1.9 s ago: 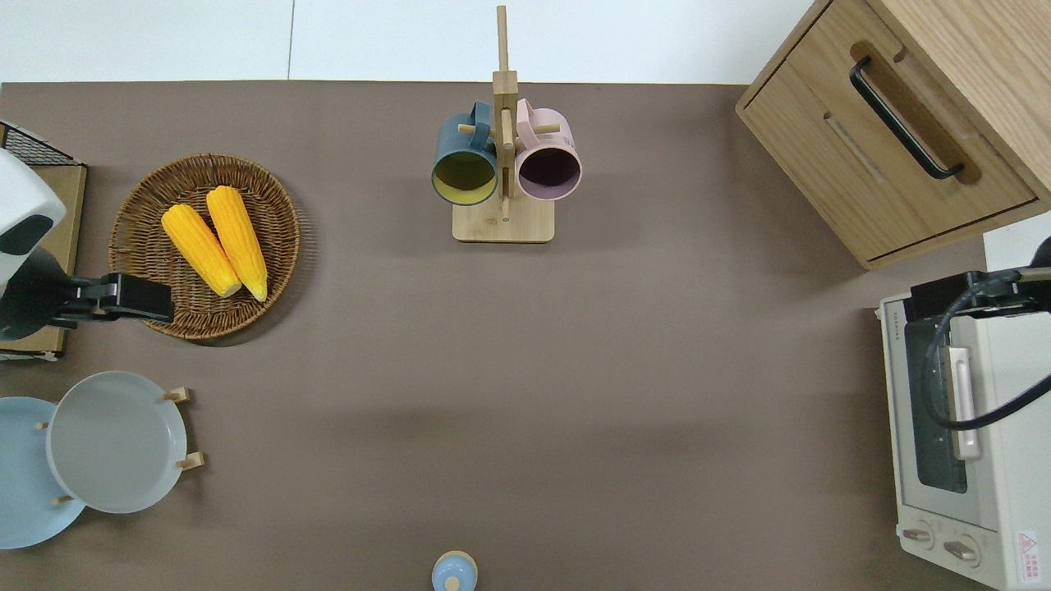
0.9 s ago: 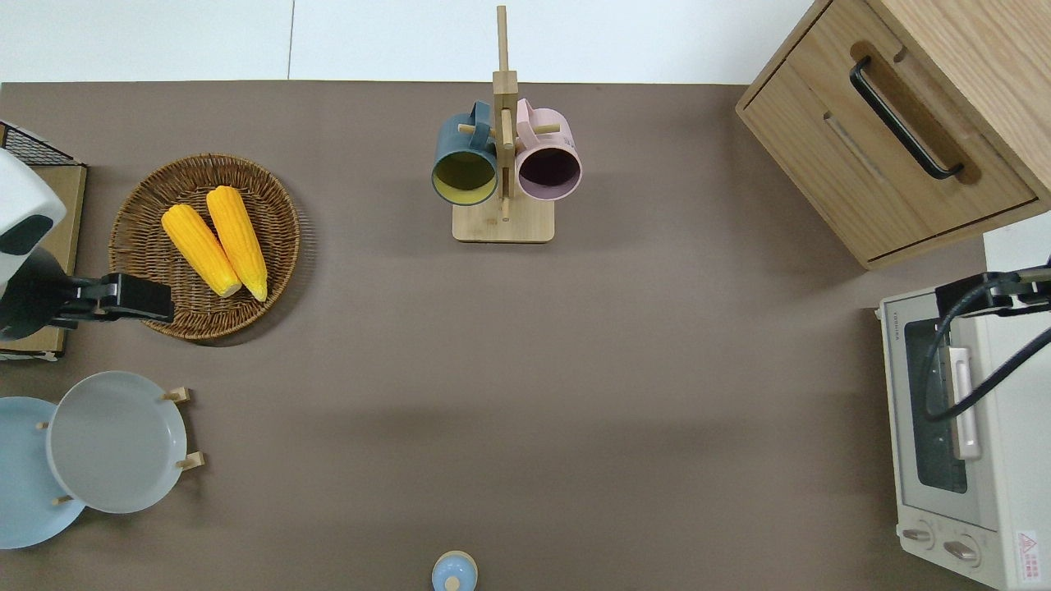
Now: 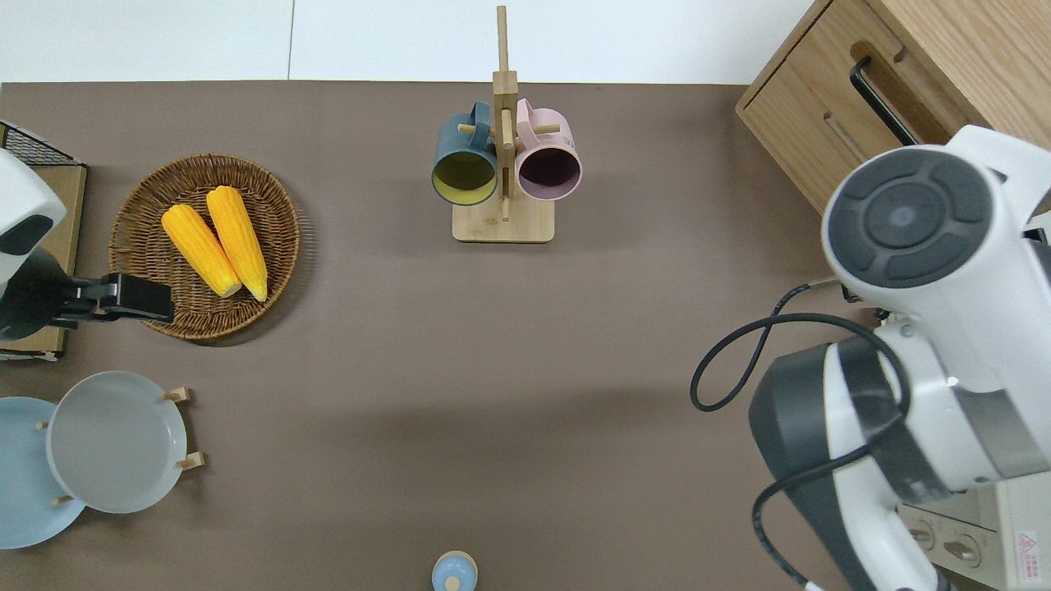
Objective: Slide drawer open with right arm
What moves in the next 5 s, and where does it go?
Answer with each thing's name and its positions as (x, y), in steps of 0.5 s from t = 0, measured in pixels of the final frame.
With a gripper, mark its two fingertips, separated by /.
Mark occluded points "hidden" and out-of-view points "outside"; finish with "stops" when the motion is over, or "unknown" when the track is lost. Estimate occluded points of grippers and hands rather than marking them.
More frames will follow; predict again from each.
robot's right gripper: (1005, 265)/(897, 284) (1002, 231)/(899, 256) (991, 215)/(894, 243) (959, 212)/(878, 243) (933, 193)/(868, 225) (931, 162)/(876, 198) (933, 139)/(887, 177) (948, 120)/(898, 159) (924, 108)/(876, 147) (917, 105)/(889, 131) (916, 106)/(906, 114)

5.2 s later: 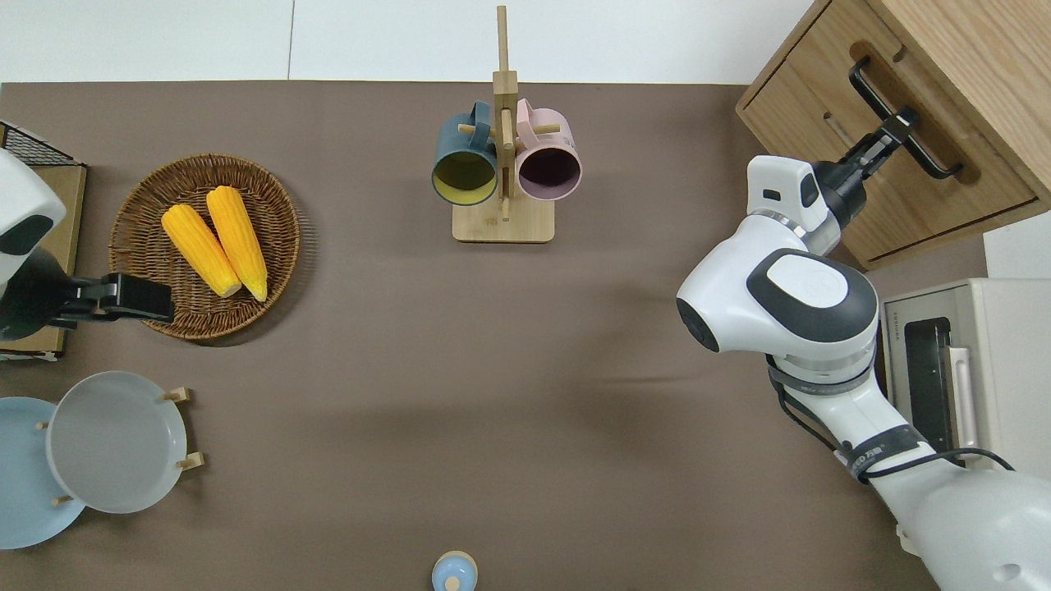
wooden drawer with black handle: (990, 66) (966, 81) (941, 97) (919, 112) (898, 126) (878, 141) (857, 155) (838, 169) (829, 176) stops
small green carton: hidden hidden (913, 143) (900, 151) (879, 166) (858, 180) (838, 195) (820, 209) (811, 217) stops
robot's right gripper: (915, 106)/(906, 115) (892, 123)/(883, 131) (858, 148)/(850, 155) (835, 166)/(827, 173) (810, 184)/(803, 190) (789, 198)/(782, 204) (767, 214)/(761, 219) (743, 231)/(738, 236) (735, 238)/(730, 243) (736, 237)/(730, 243) (745, 230)/(716, 250)

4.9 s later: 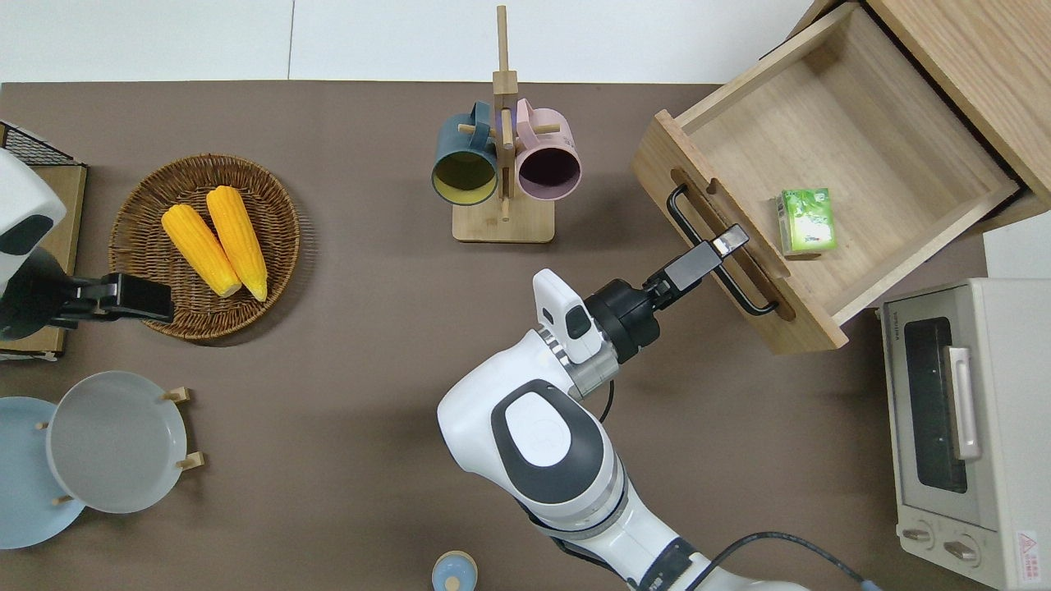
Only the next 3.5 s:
robot's right gripper: (745, 230)/(722, 248) (744, 238)/(709, 254) (717, 269)/(676, 278) (704, 284)/(637, 291) (731, 290)/(648, 294) (812, 290)/(717, 298) (894, 284)/(800, 287) (956, 279)/(863, 280)

